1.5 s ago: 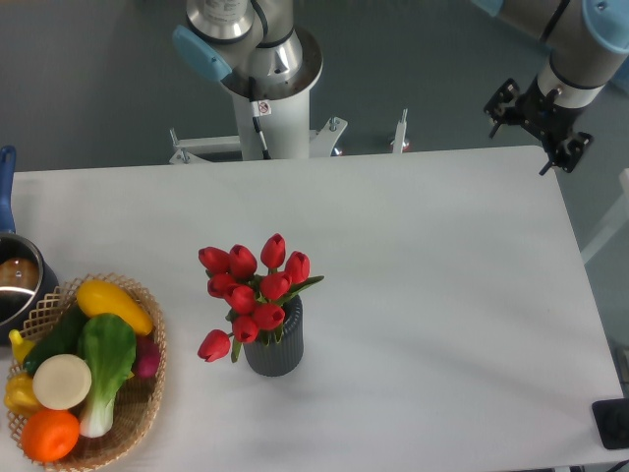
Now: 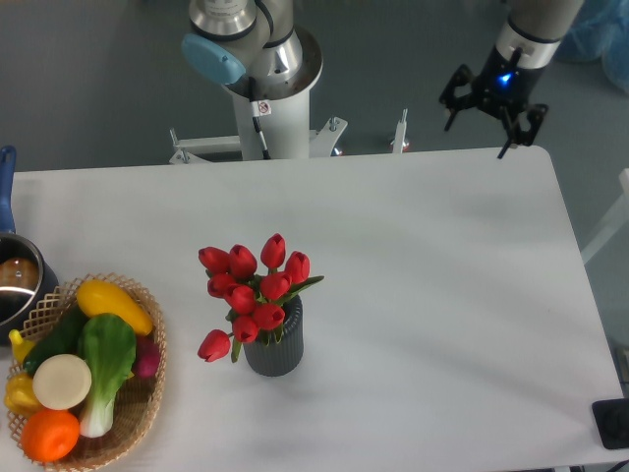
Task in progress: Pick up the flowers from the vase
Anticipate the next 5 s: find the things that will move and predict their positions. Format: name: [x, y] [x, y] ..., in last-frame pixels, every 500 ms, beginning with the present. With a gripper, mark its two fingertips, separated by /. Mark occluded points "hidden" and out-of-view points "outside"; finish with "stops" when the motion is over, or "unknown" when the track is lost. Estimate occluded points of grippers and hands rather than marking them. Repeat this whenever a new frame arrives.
red tulip bouquet: [257, 297] [257, 297] [257, 297] [257, 297] [257, 297] [254, 296] [251, 296] [247, 295] [250, 296] [256, 295] [267, 289]
gripper: [497, 155]/[449, 130] [455, 185]/[405, 160] [423, 212]/[371, 182] [369, 258]/[321, 220] [344, 282]/[299, 240] [320, 304]/[279, 259] [292, 311]/[253, 263] [269, 307]/[247, 279] [263, 299]/[258, 293] [268, 296]/[264, 292] [281, 289]/[276, 284]

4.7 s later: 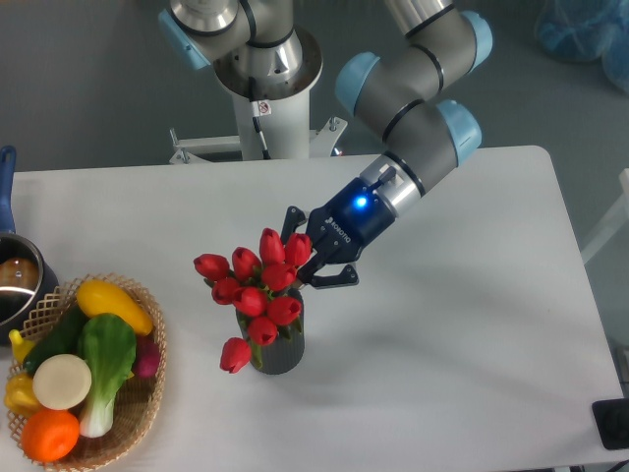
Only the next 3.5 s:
red tulip bouquet: [259, 294] [272, 286] [285, 277] [309, 259] [320, 244] [337, 228] [416, 235] [503, 251]
gripper: [274, 294]/[269, 289] [283, 284]/[278, 279] [296, 272]/[291, 267] [314, 257]/[309, 252] [319, 245]/[313, 240] [328, 231]/[322, 225] [411, 222]/[404, 217] [512, 242]/[505, 240]

